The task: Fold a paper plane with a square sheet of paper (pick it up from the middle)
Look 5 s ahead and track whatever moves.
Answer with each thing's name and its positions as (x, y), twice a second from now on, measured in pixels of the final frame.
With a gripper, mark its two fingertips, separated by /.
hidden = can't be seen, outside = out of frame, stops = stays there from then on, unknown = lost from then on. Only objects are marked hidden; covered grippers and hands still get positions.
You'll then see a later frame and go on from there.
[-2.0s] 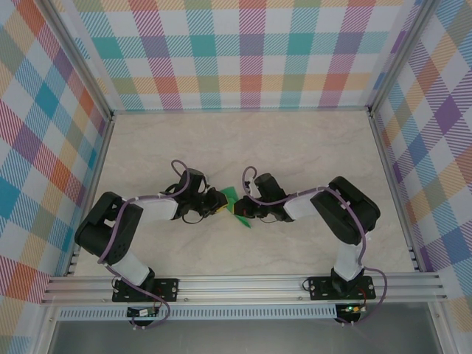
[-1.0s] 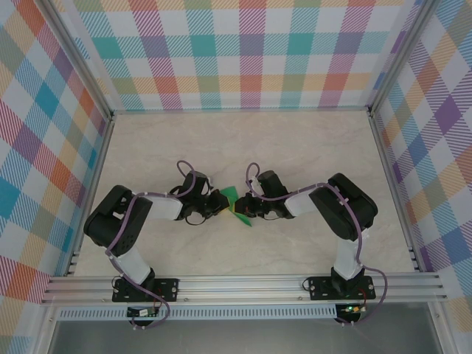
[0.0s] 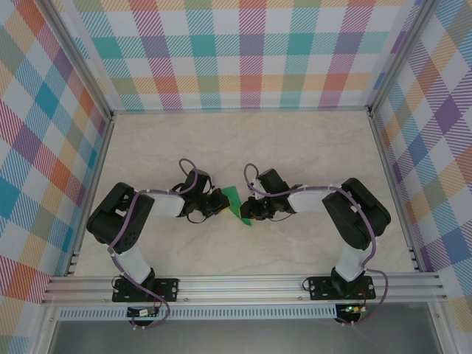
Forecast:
robot's left gripper: (229, 206)/(230, 205) (230, 198)/(233, 196) (233, 206)/(235, 205) stops

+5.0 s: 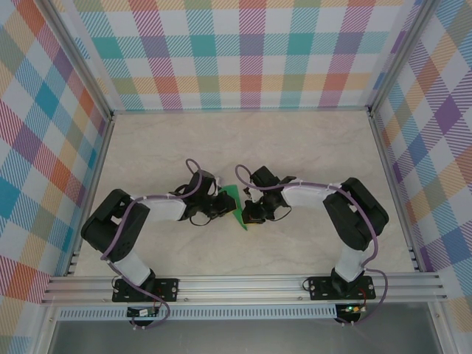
robot's right gripper: (243, 223)/(245, 223) (244, 225)/(245, 224) (239, 226)/(240, 226) (237, 227)/(238, 227) (237, 228)/(238, 228) (237, 228)/(238, 228) (237, 228)/(238, 228) (236, 226)/(240, 227) (235, 222)/(237, 222) (233, 226)/(234, 226) (232, 229)/(233, 229)

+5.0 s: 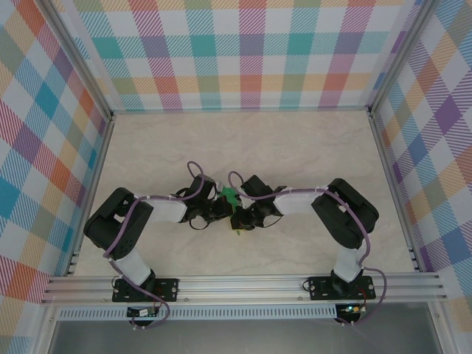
robot's left gripper: (232, 213)/(233, 213) (232, 213)/(232, 213) (232, 214)/(233, 214) (232, 214)/(233, 214) (234, 197)/(235, 197) (232, 206)/(233, 206) (232, 209)/(233, 209) (231, 208)/(232, 208) (218, 193)/(218, 193) (223, 194)/(224, 194) (226, 198)/(226, 198)
robot's right gripper: (232, 229)/(233, 229) (233, 231)/(234, 231) (246, 242)/(247, 242) (235, 225)/(237, 225) (240, 227)/(241, 227) (247, 230)/(248, 230) (247, 231)/(248, 231) (248, 231)/(249, 231) (249, 230)/(250, 230) (233, 203)/(235, 203) (236, 213)/(236, 213)

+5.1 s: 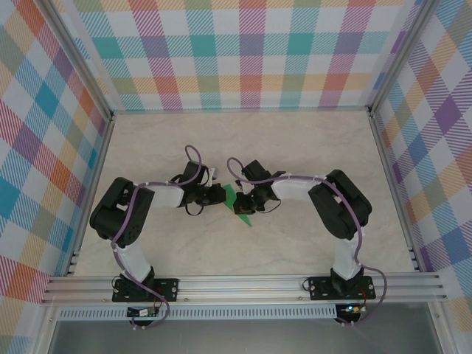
robot's left gripper: (225, 198)/(226, 198) (221, 197)/(223, 196) (207, 188)/(211, 186) (213, 190)/(217, 188) (227, 201)/(227, 201) (226, 200)/(227, 200) (226, 199)/(226, 199) (226, 199)/(226, 199) (217, 193)/(228, 190) (215, 194)/(235, 191) (218, 201)/(232, 198)
robot's right gripper: (236, 213)/(236, 213) (236, 214)/(237, 214) (236, 214)/(237, 214) (237, 214)/(238, 214) (236, 213)/(237, 213) (229, 201)/(230, 201) (237, 214)/(238, 214) (248, 229)/(249, 229) (251, 204)/(266, 205) (265, 193)/(289, 199) (269, 194)/(293, 201)

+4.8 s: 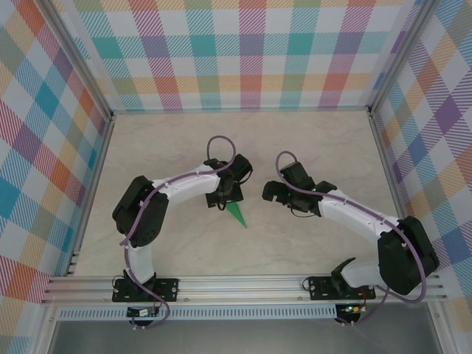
green folded paper: (230, 203) (229, 203) (230, 199) (250, 206) (245, 209) (242, 211) (242, 211) (244, 210) (247, 210) (249, 209) (248, 206)
robot's left gripper: (215, 202)/(233, 198) (219, 202)/(225, 200) (228, 191)/(228, 191) (240, 201)/(240, 201) (232, 208)/(232, 208) (231, 207)/(231, 207) (230, 208)/(231, 208) (229, 206)/(231, 206) (208, 205)/(224, 199) (183, 209)/(207, 199) (183, 209)/(207, 199)
robot's right gripper: (269, 193)/(293, 200) (269, 194)/(293, 201) (268, 193)/(291, 200) (267, 193)/(283, 199) (245, 204)/(254, 206) (238, 211)/(250, 213) (237, 221)/(247, 222) (239, 218)/(245, 219) (248, 217)/(249, 217) (250, 216)/(253, 216) (250, 218)/(253, 218)

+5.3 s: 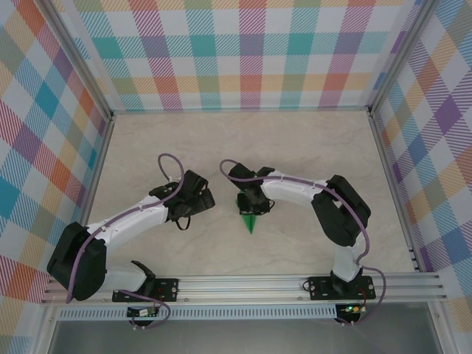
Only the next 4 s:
green folded paper: (248, 204) (243, 181) (245, 173) stops
robot's left gripper: (181, 210)/(206, 200) (176, 210)/(201, 200) (175, 212)/(200, 202) (170, 203)/(197, 193) (144, 174)/(171, 164) (130, 183)/(157, 175) (146, 175)/(172, 172) (150, 176)/(175, 174) (149, 177)/(174, 174)
robot's right gripper: (249, 212)/(251, 212) (246, 182)/(249, 182) (246, 183)/(251, 183) (241, 172)/(254, 172) (295, 147)/(324, 153) (320, 172)/(348, 177) (315, 170)/(341, 172) stops

